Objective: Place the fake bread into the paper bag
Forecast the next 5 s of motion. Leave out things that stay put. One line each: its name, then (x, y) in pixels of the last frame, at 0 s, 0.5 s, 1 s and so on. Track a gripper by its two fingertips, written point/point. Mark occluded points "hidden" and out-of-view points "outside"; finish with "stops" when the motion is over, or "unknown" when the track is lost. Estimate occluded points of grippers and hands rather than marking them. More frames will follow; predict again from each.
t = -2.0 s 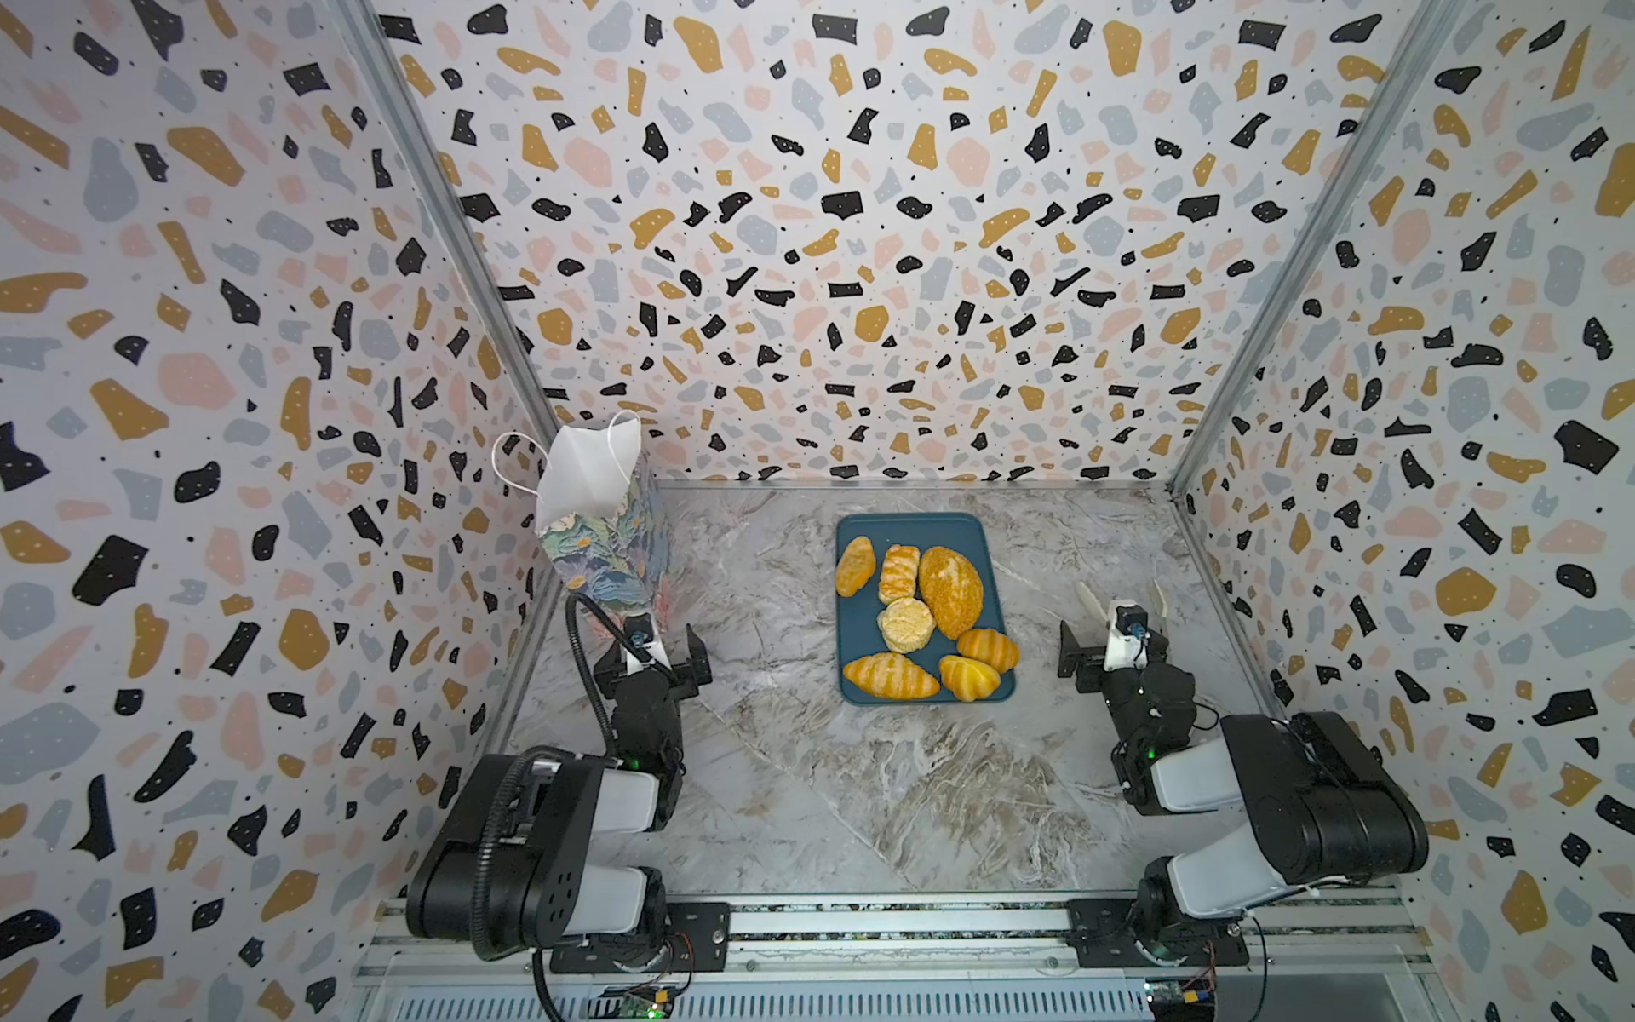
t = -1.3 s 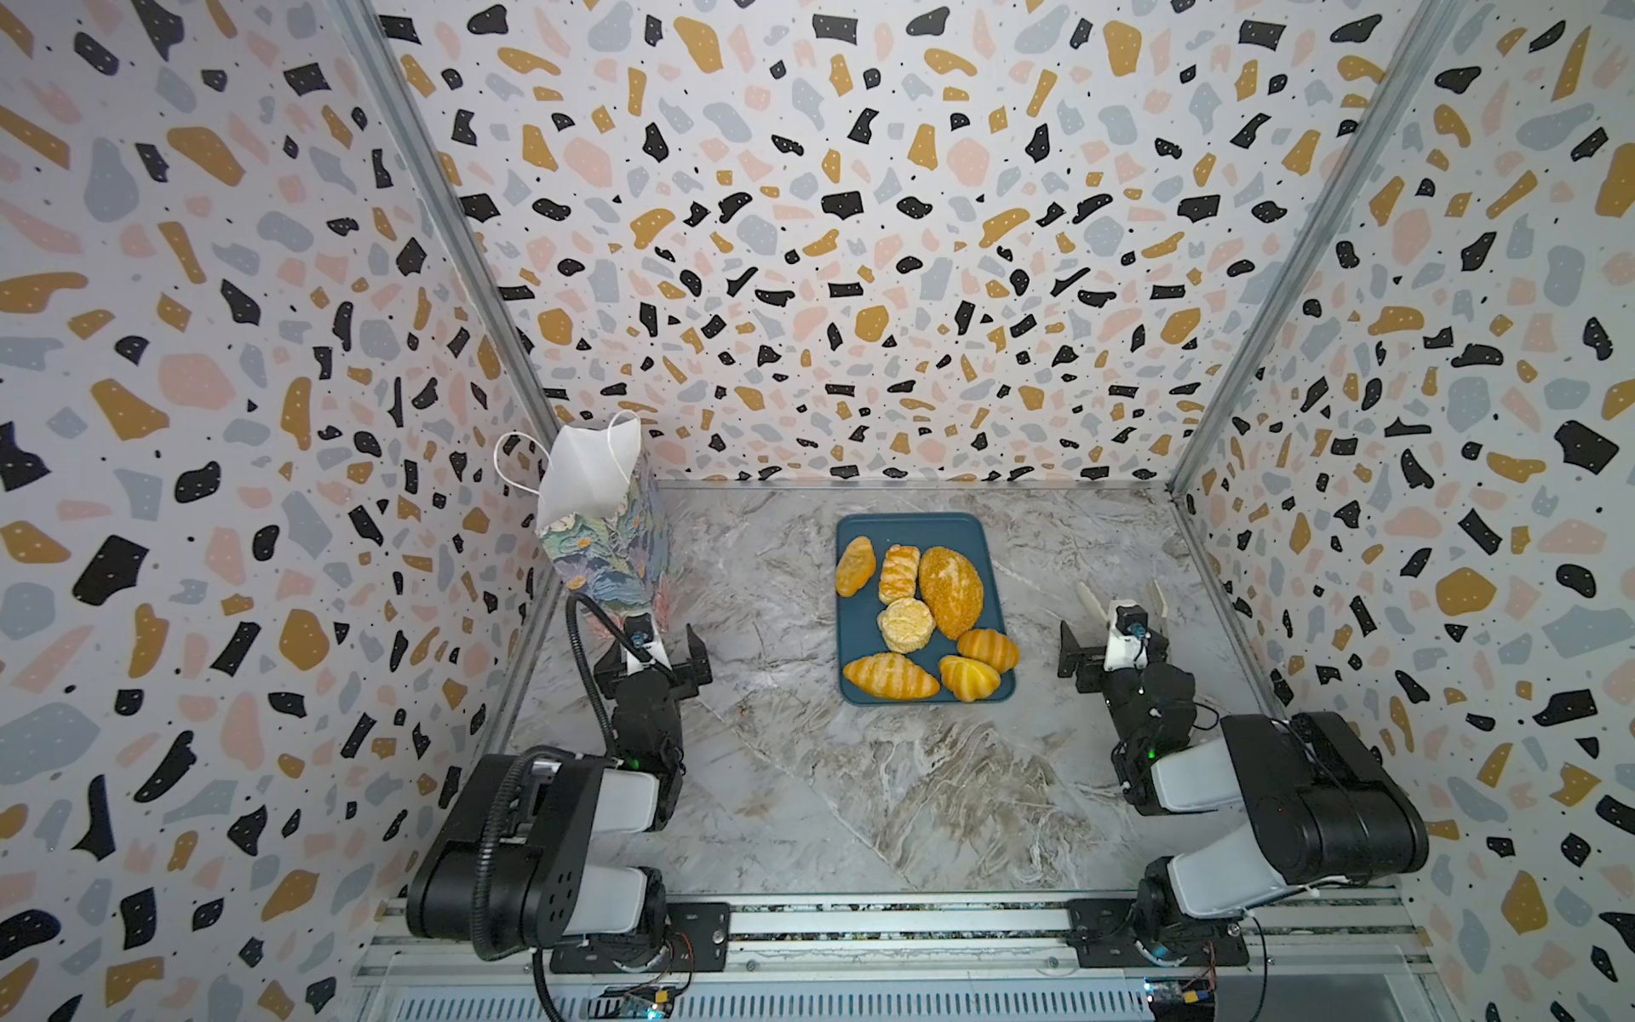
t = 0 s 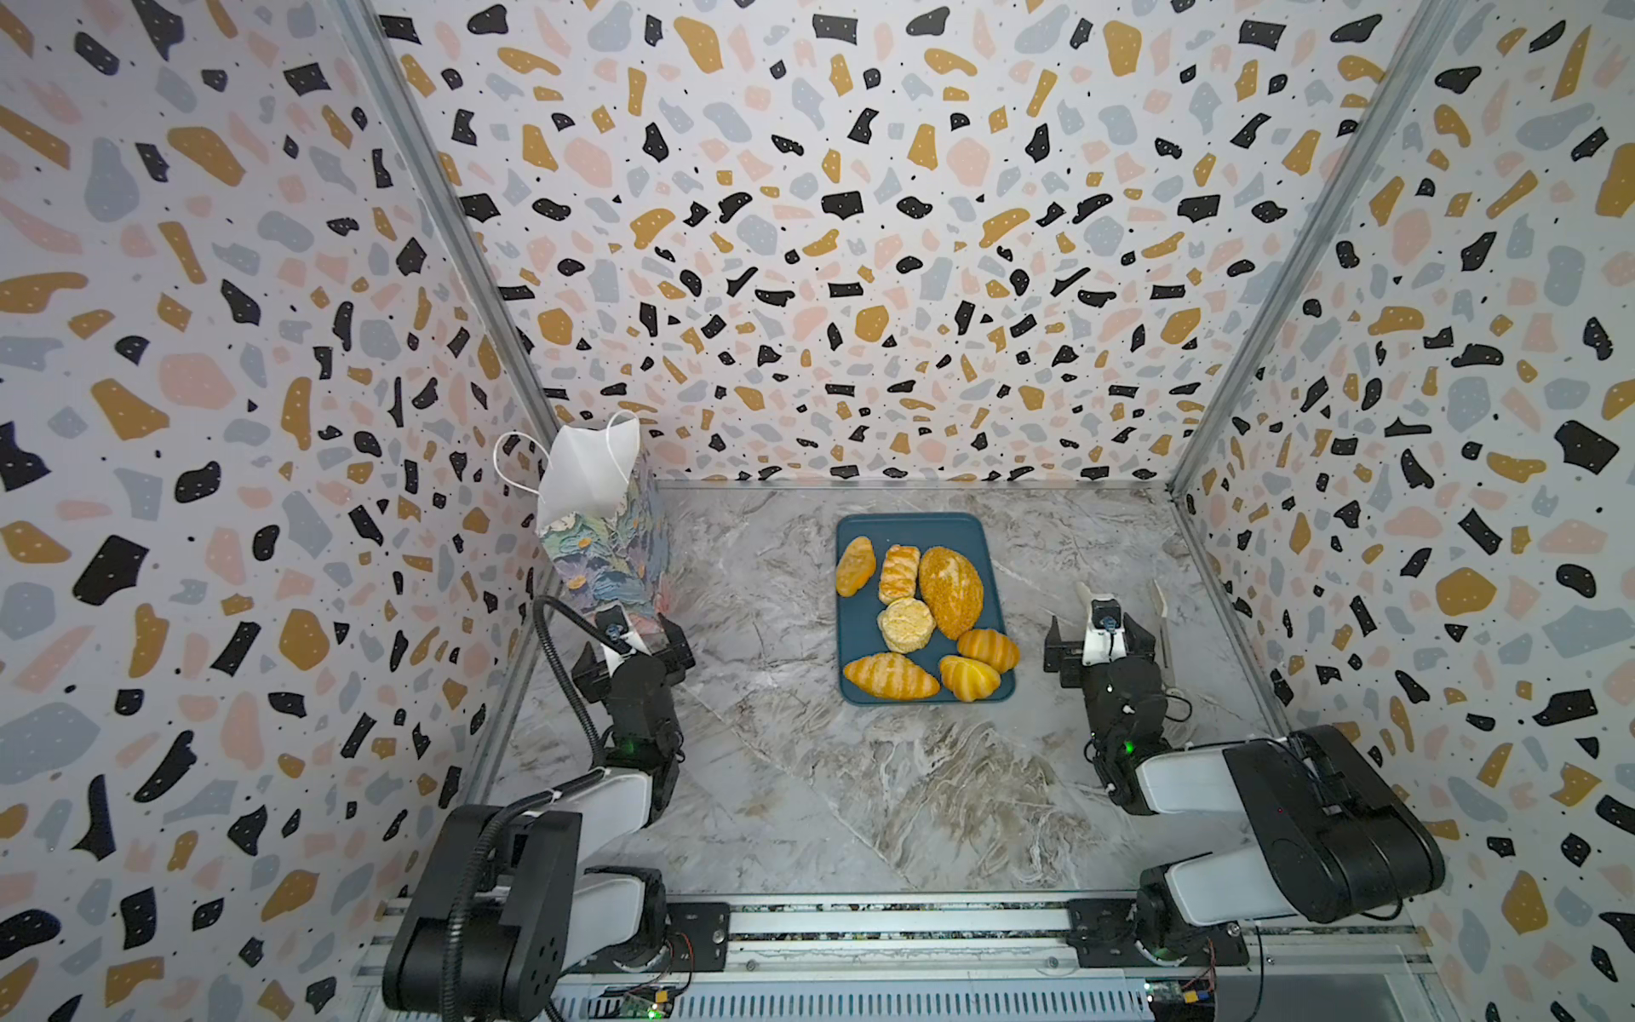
robot's left gripper: (591, 643)/(657, 616) (566, 643)/(628, 602) (559, 616)/(620, 571) (564, 602)/(628, 559) (548, 567)/(615, 521) (483, 517)/(558, 470) (487, 491)/(565, 459) (492, 491)/(568, 463) (507, 498)/(573, 477) (515, 492)/(563, 477) (531, 496)/(561, 486)
robot's right gripper: (1059, 619)/(1124, 619) (1055, 606)/(1120, 606) (1053, 599)/(1118, 600) (1040, 602)/(1103, 602) (1027, 601)/(1087, 601) (1023, 604)/(1082, 603) (1021, 601)/(1081, 599) stops

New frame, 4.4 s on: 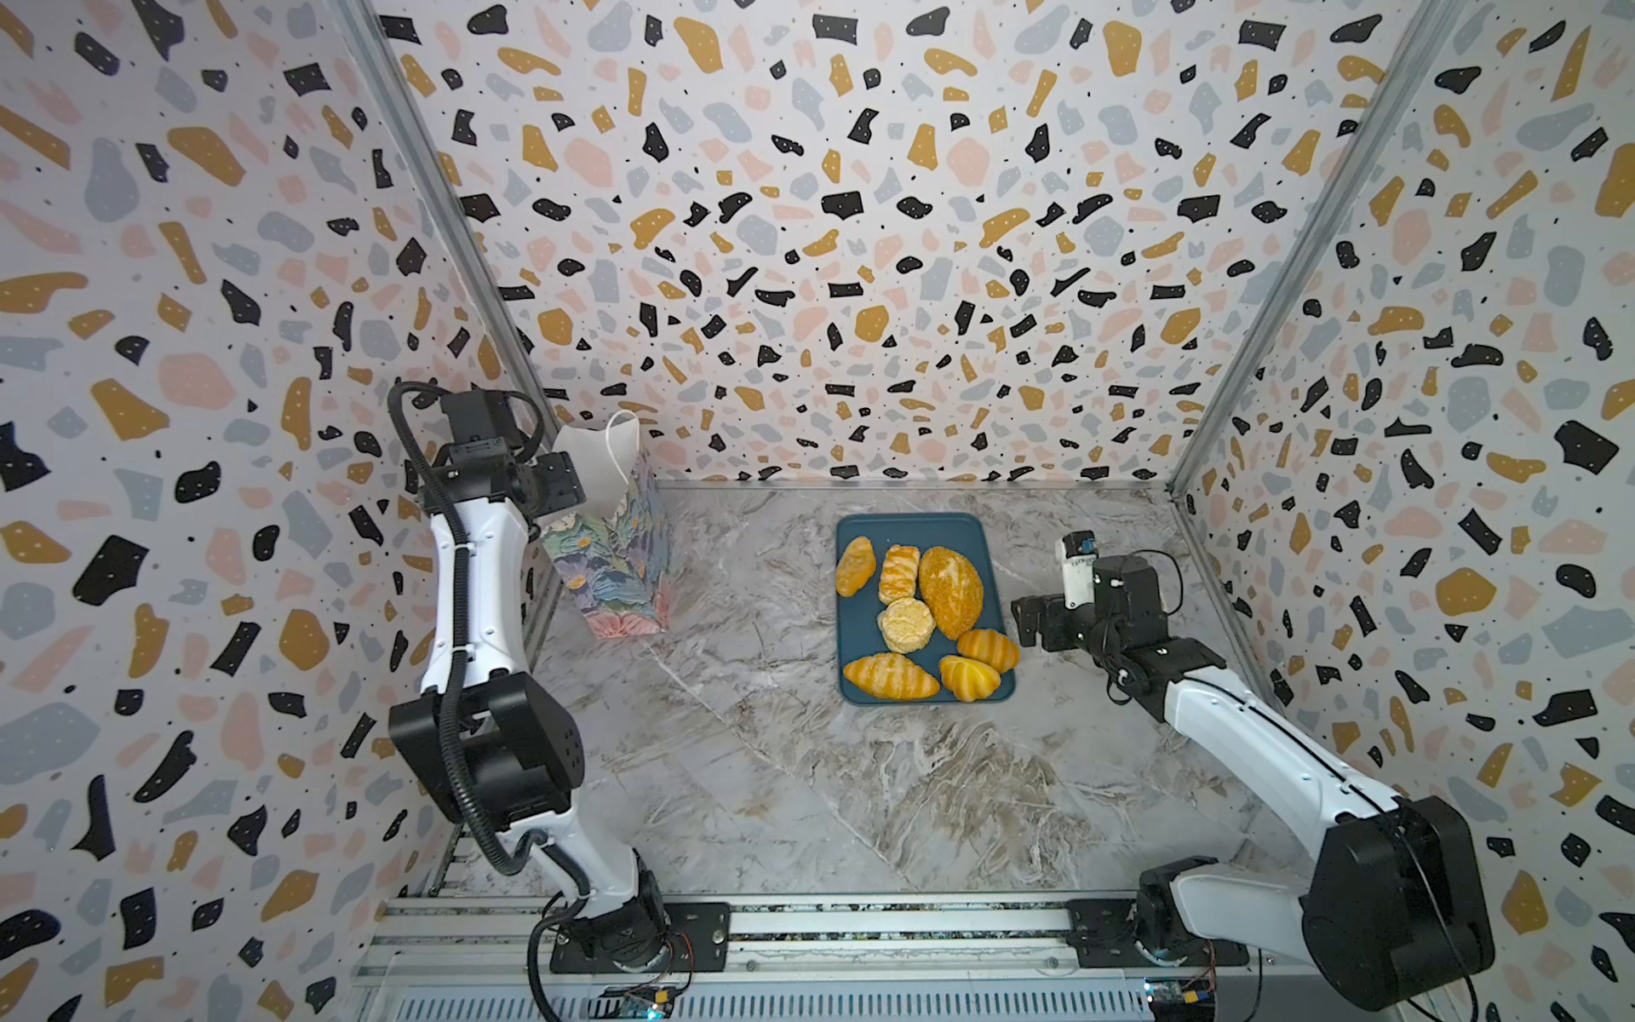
floral paper bag: (605, 526) (608, 525) (612, 524) (629, 527) (652, 531) (692, 540) (749, 555) (756, 563) (766, 572) stops
robot's left gripper: (514, 496)/(566, 480) (525, 495)/(563, 483) (547, 492)/(551, 490) (571, 493)/(571, 493) (600, 511)/(600, 510) (636, 521)/(636, 521) (690, 538)/(690, 538) (702, 544)/(702, 544) (691, 555)/(713, 541) (675, 538)/(725, 507) (674, 505)/(726, 482)

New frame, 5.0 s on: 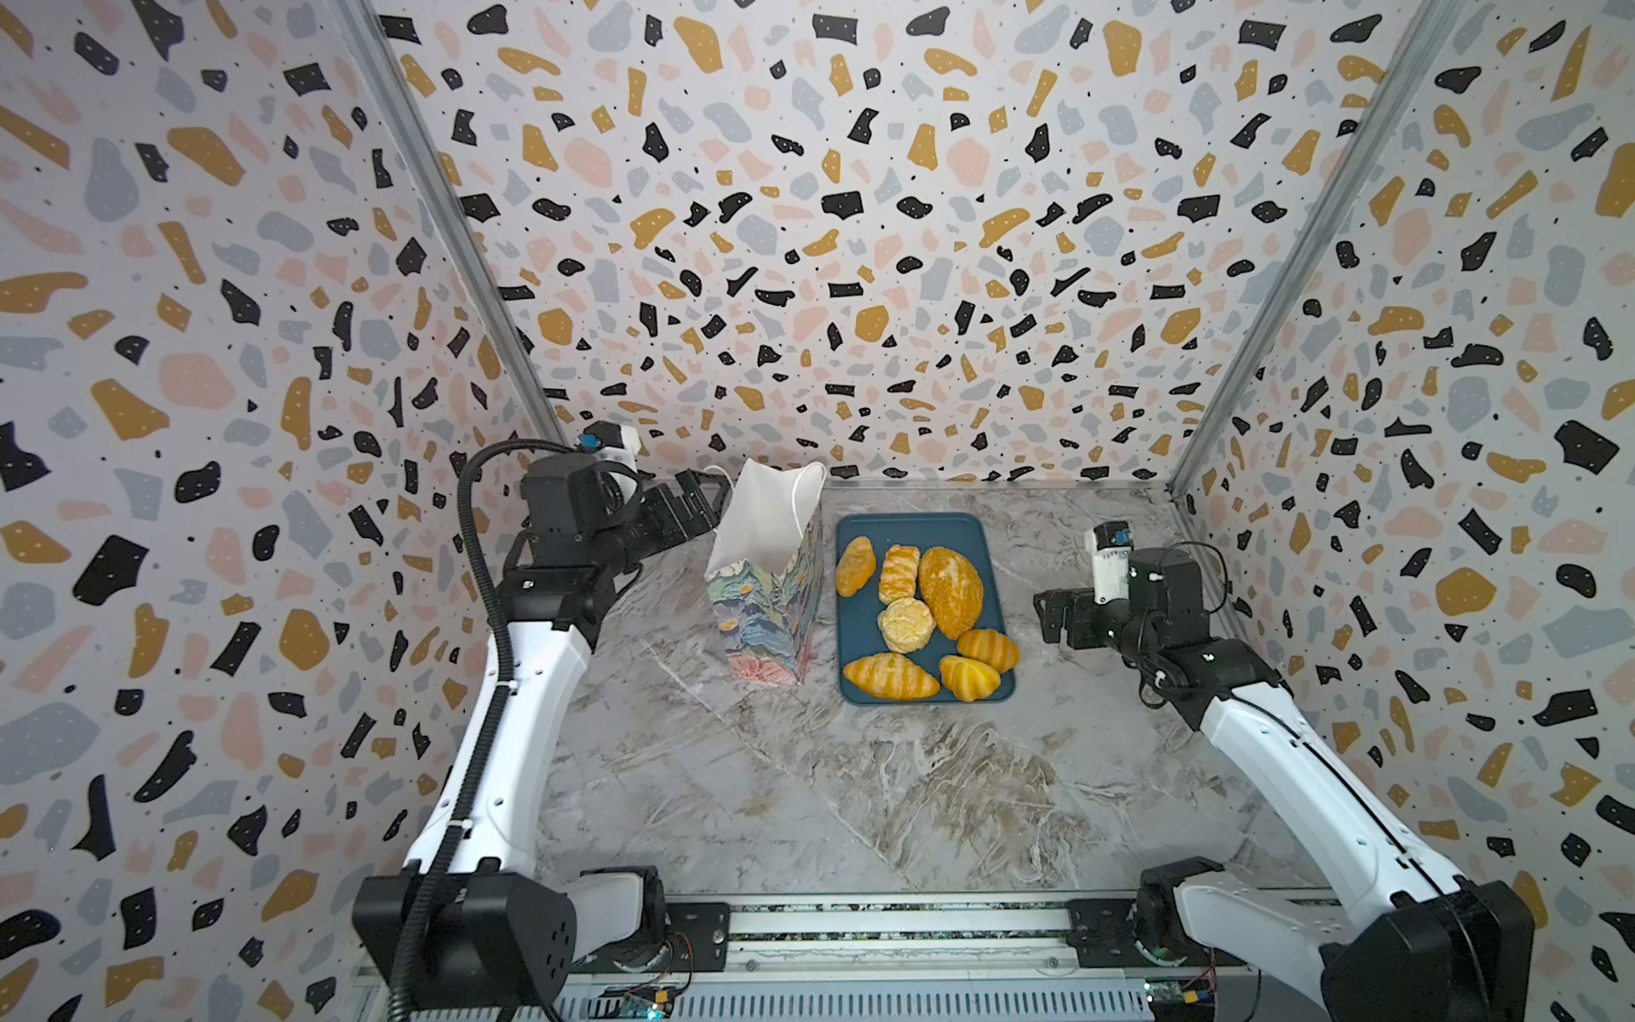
robot's left gripper: (674, 505)/(726, 482) (689, 491)/(723, 481) (696, 476)/(710, 473) (703, 471)/(703, 471) (702, 494)/(702, 494) (675, 490)/(675, 490) stops
robot's right gripper: (1037, 598)/(1099, 596) (1057, 584)/(1121, 586) (1065, 587)/(1130, 591) (1068, 587)/(1132, 591) (1078, 579)/(1146, 582) (1083, 586)/(1152, 582) (1097, 618)/(1164, 612) (1122, 634)/(1190, 637) (1128, 623)/(1195, 629) (1125, 640)/(1190, 646) (1116, 655)/(1179, 659)

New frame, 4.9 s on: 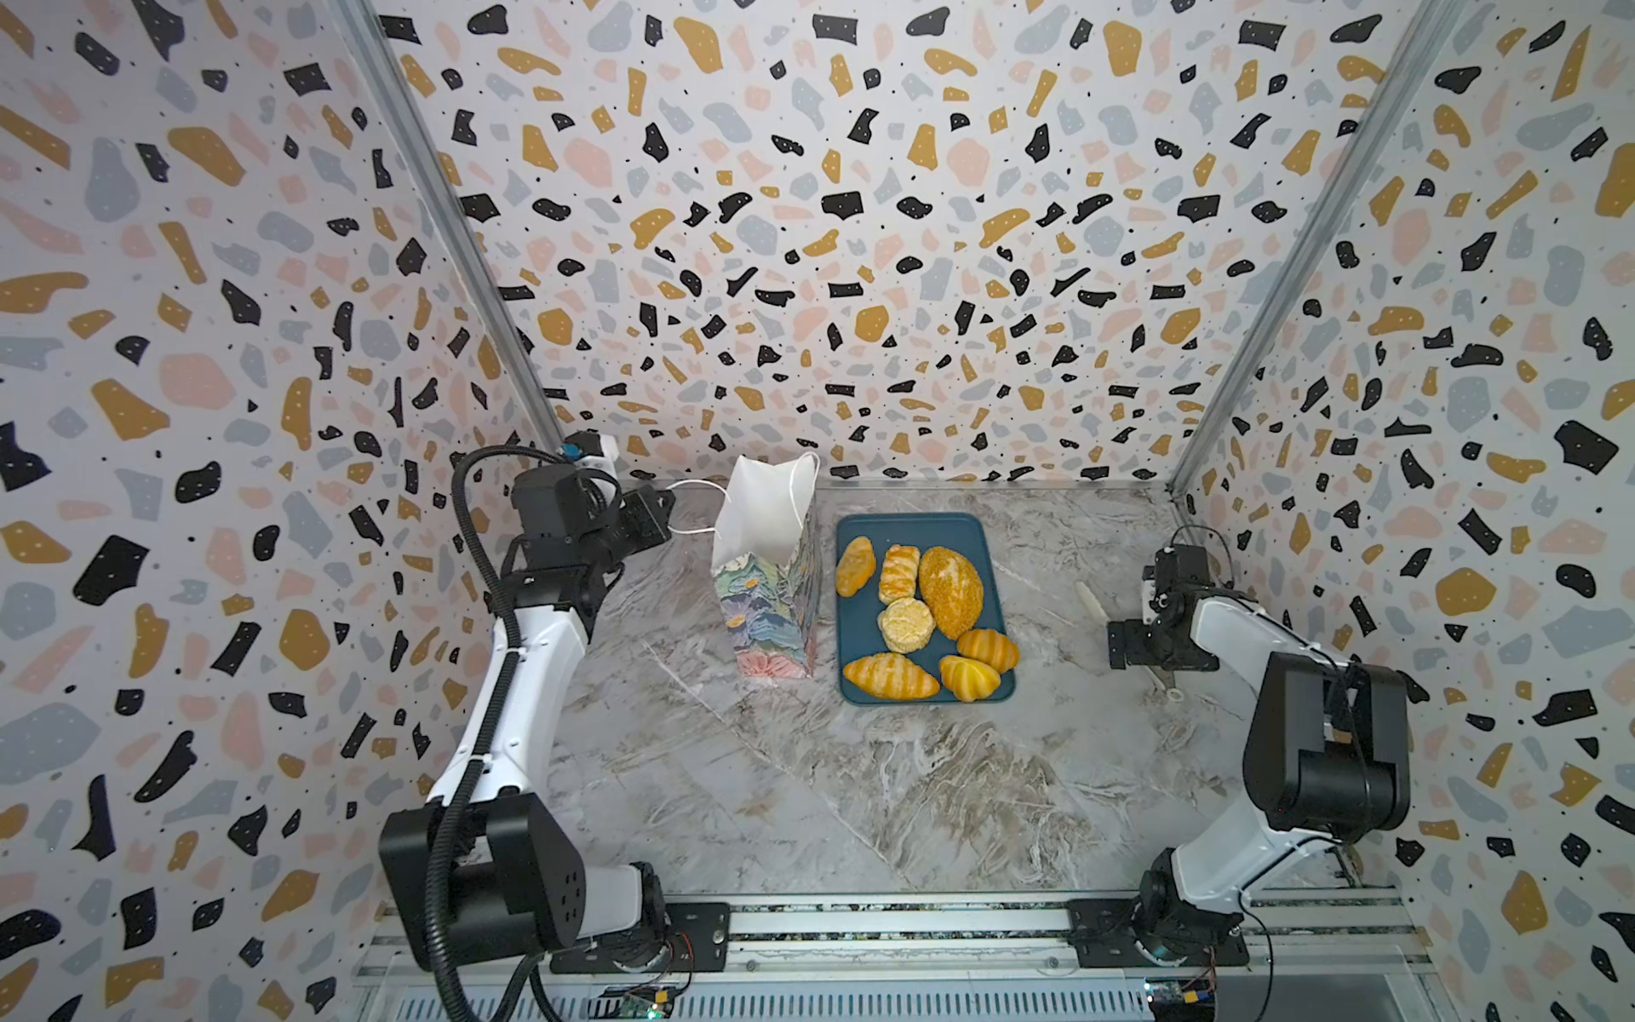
white-tipped tongs: (1137, 631) (1131, 630) (1126, 628) (1124, 626) (1124, 626) (1124, 626) (1124, 625) (1118, 618) (1102, 606) (1067, 609) (1007, 632)
robot's right gripper: (1118, 656)/(1181, 660) (1112, 660)/(1169, 663) (1105, 643)/(1157, 652) (1103, 640)/(1159, 650) (1105, 646)/(1155, 654) (1103, 657)/(1154, 666) (1107, 658)/(1142, 665) (1105, 642)/(1138, 649) (1084, 631)/(1119, 635) (1059, 641)/(1095, 643) (1004, 669)/(1042, 669)

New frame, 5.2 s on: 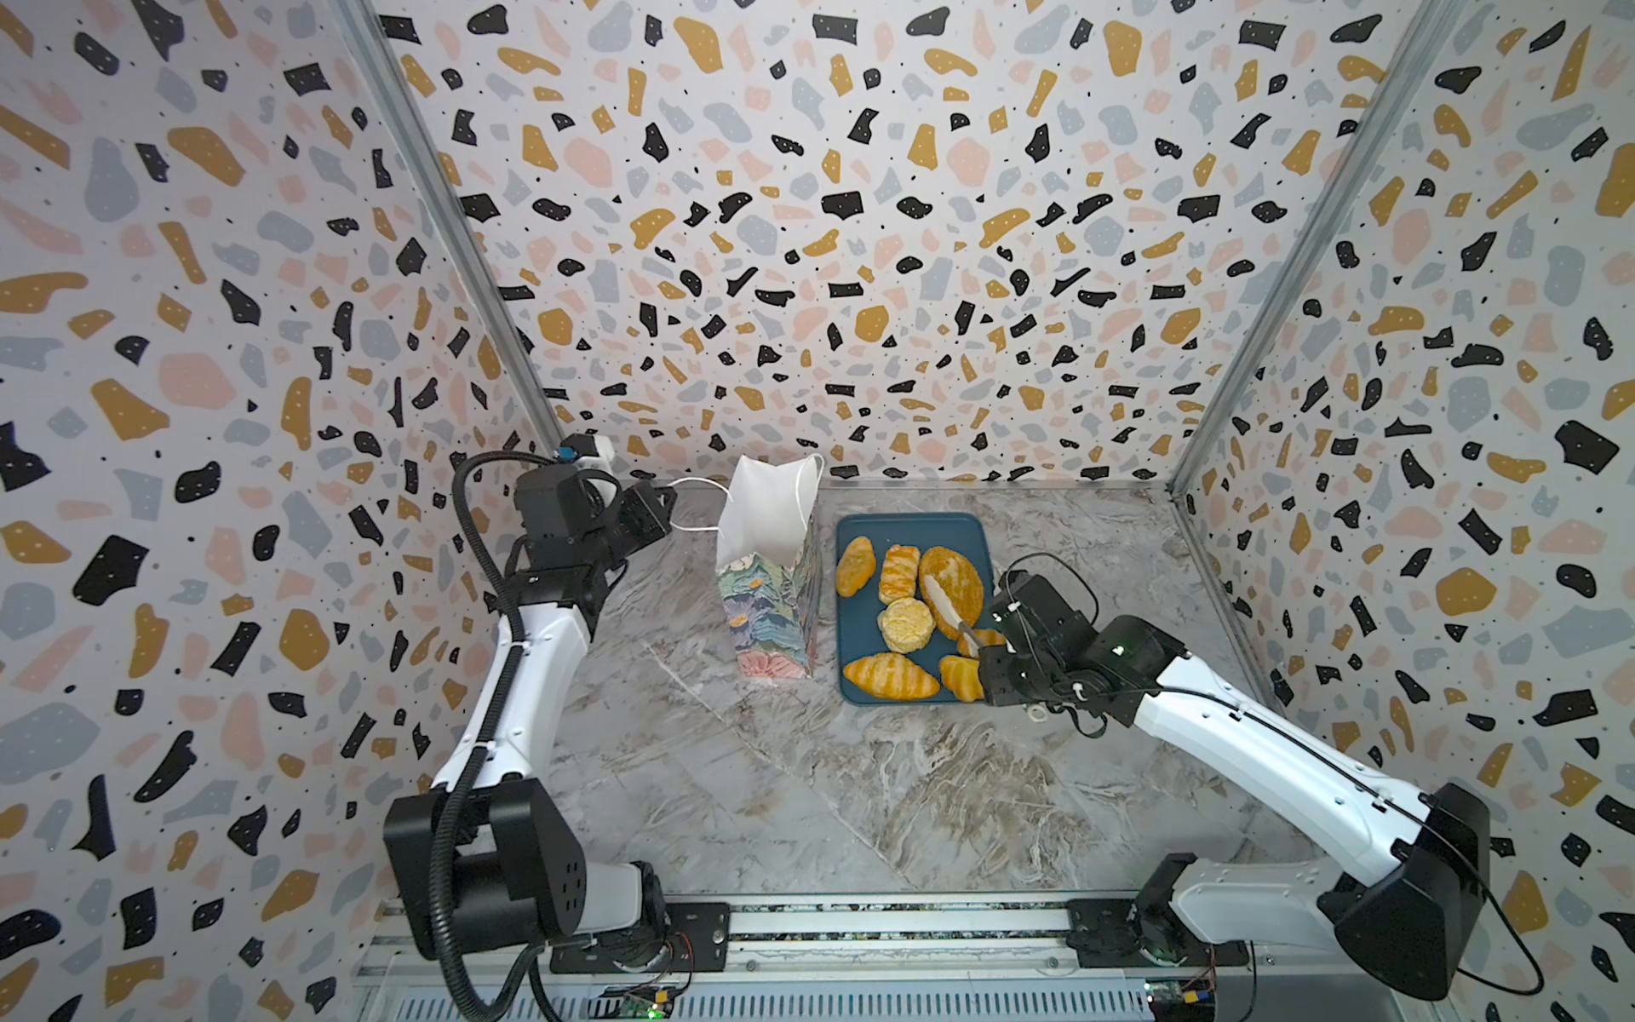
white-tipped tongs: (984, 639) (953, 654) (944, 653) (929, 657) (925, 658) (923, 657) (925, 647) (927, 649) (927, 650) (935, 643) (936, 639)
robot's right gripper: (982, 673)/(1021, 670) (961, 689)/(999, 681) (950, 691)/(987, 679) (936, 687)/(973, 675) (933, 694)/(968, 680) (934, 695)/(968, 681) (936, 681)/(971, 666) stops

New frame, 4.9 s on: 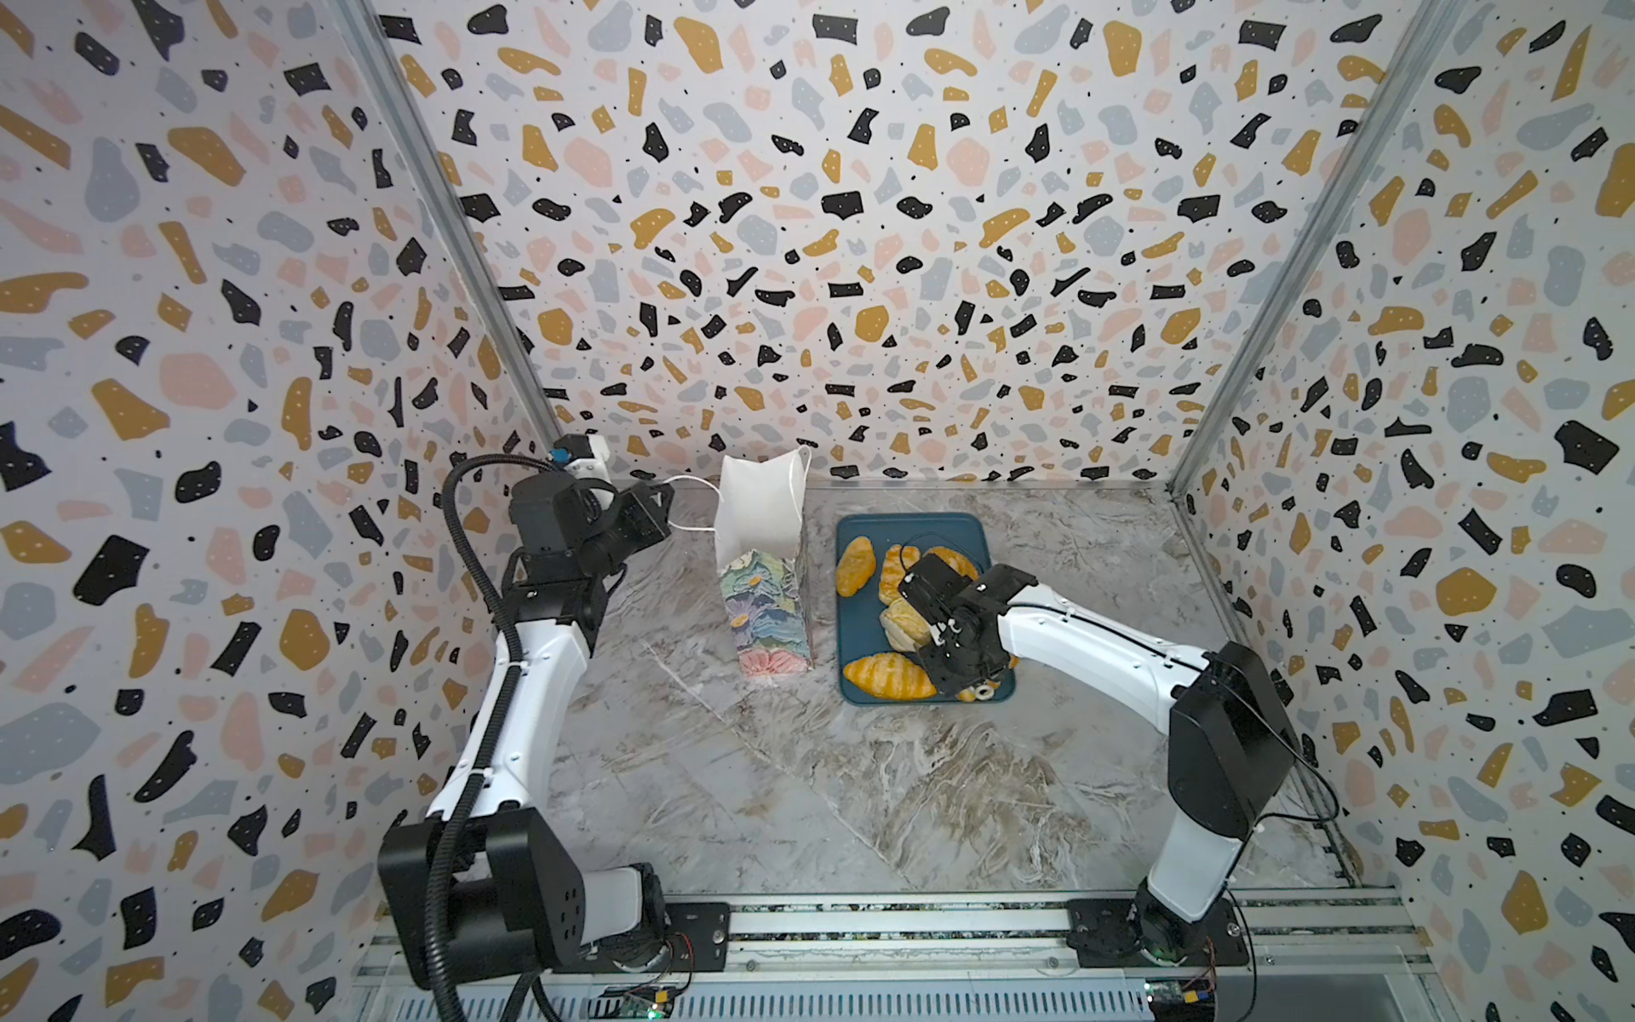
white-tipped tongs: (935, 641) (938, 633) (938, 625) (943, 606) (945, 589) (943, 567) (926, 525) (886, 515) (841, 513) (797, 514) (778, 526)
round pale bread: (907, 618) (907, 606) (907, 592) (910, 562) (914, 541) (915, 510) (896, 460) (852, 449) (803, 448) (755, 449) (733, 465)
robot's right gripper: (944, 682)/(969, 672) (946, 669)/(971, 660) (945, 666)/(969, 658) (946, 644)/(971, 638) (944, 632)/(969, 627) (944, 612)/(968, 607) (928, 569)/(953, 565) (884, 561)/(908, 554) (857, 555)/(880, 547) (800, 562)/(823, 552) (780, 571)/(805, 560)

